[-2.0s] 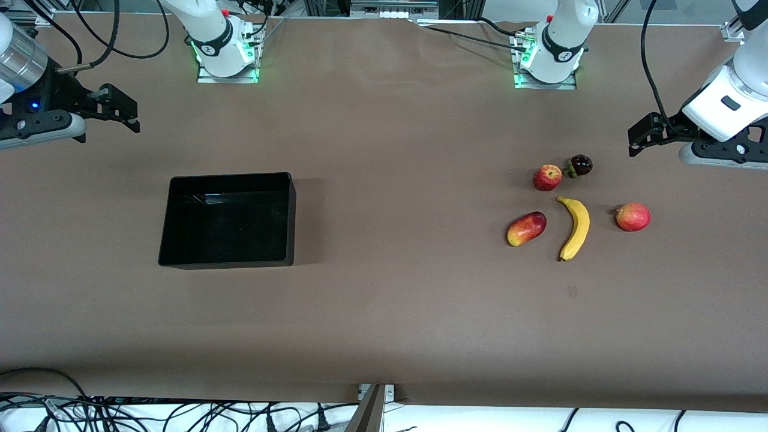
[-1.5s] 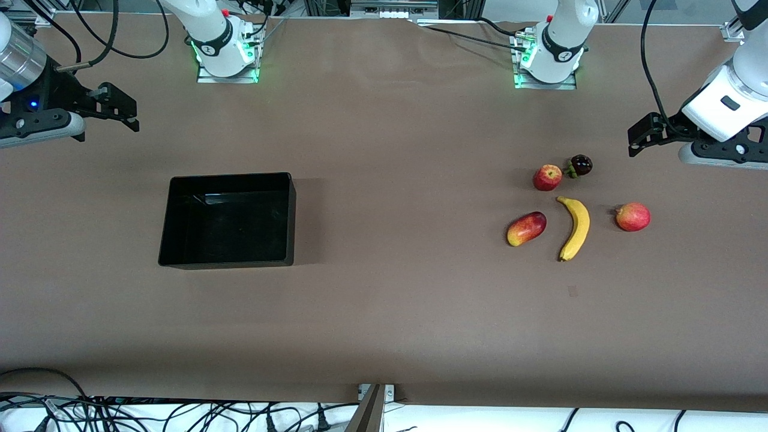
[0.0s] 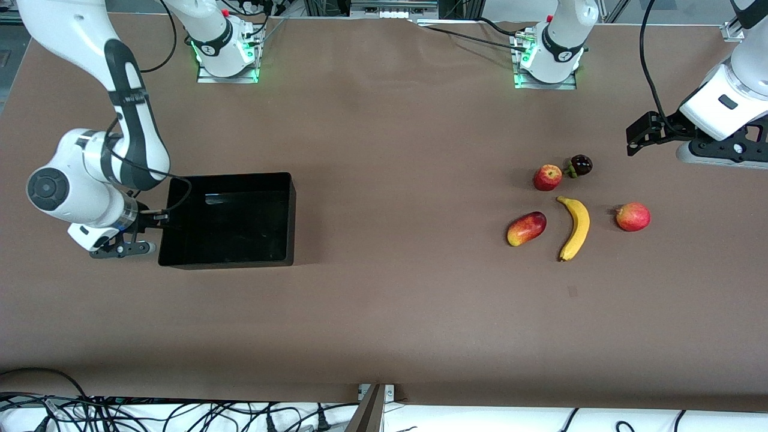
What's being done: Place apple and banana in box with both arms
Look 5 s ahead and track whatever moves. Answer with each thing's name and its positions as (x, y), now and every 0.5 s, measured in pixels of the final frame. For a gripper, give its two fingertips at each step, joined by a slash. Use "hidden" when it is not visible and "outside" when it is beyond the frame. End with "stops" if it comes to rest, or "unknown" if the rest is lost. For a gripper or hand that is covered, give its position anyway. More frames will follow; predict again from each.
black box: (228, 221) (228, 219) (243, 217) (314, 209) (384, 202) (436, 192) stops
robot's left gripper: (630, 152)/(679, 157) (630, 151)/(679, 155) (630, 150)/(680, 154) (630, 149)/(680, 154) (630, 149)/(680, 154) (630, 149)/(680, 153) (629, 146)/(678, 150) (591, 159)/(632, 163) (552, 177)/(585, 182) (534, 175)/(565, 180) (532, 178)/(553, 182)
robot's right gripper: (143, 229)/(177, 226) (161, 227)/(181, 225) (175, 224)/(177, 224) (202, 235)/(203, 235) (315, 212)/(316, 212) (374, 197)/(375, 197) (378, 200)/(379, 200) (375, 204)/(383, 204) (335, 219)/(370, 218) (237, 212)/(279, 210) (147, 171)/(190, 168)

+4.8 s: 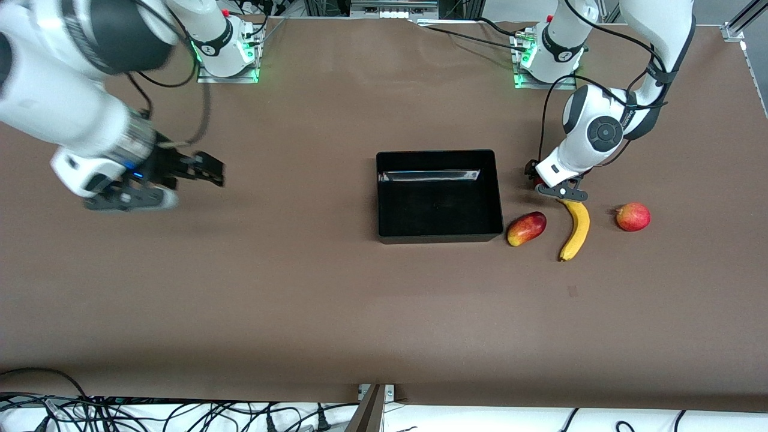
red apple: (547, 178) (547, 178) hidden hidden hidden hidden (456, 176) stops
yellow banana: (576, 228) (576, 228) (576, 228) (576, 228) (576, 228) (576, 228) (576, 228) (576, 228) (576, 228) (553, 217) (525, 205)
robot's left gripper: (530, 177)/(555, 182) (538, 176)/(560, 180) (485, 162)/(510, 164) (444, 176)/(467, 177) (443, 176)/(468, 178) (452, 174)/(486, 174) (532, 199)/(570, 205) (587, 234)/(617, 249) (567, 228)/(593, 242) (568, 231)/(580, 237) (575, 226)/(585, 231)
robot's right gripper: (175, 184)/(218, 181) (115, 150)/(160, 148) (98, 146)/(144, 143) (92, 147)/(139, 145) (87, 153)/(136, 146) (78, 155)/(128, 149) stops

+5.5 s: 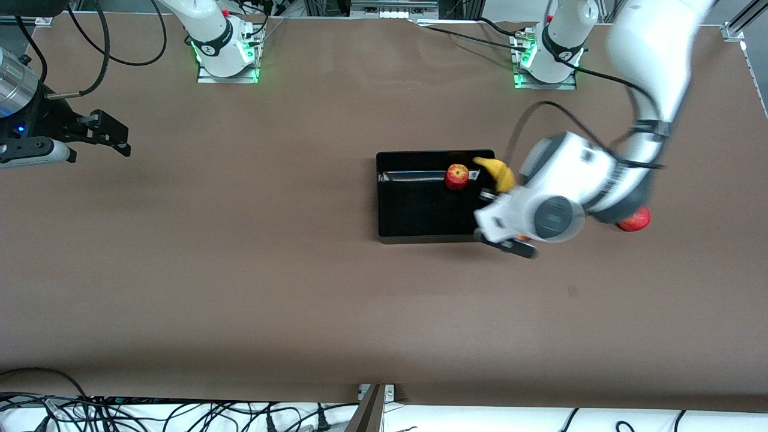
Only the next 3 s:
yellow banana: (498, 192) (422, 193) stops
robot's left gripper: (493, 196)/(505, 200) (422, 193)/(433, 196) (418, 198)/(433, 201) (458, 199)/(497, 200) (557, 153)/(606, 157) (627, 164)/(677, 166) (632, 156)/(681, 157)

